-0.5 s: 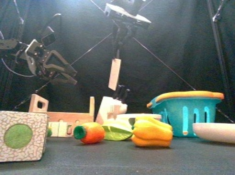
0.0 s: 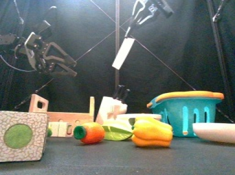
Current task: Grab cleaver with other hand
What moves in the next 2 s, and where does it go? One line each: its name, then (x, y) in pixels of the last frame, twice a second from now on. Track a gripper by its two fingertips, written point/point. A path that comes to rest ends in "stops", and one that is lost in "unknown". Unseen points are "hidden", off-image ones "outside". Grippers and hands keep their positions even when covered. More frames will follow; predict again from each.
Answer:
toy cleaver with black handle: (125, 49) (138, 45) stops
robot's left gripper: (75, 72)/(74, 62) (79, 57)/(75, 46) (100, 48)/(98, 35) (119, 58)/(121, 47) (120, 57)/(122, 50)
robot's right gripper: (129, 15)/(137, 21) (155, 12)/(157, 22) (160, 5)/(159, 15) stops

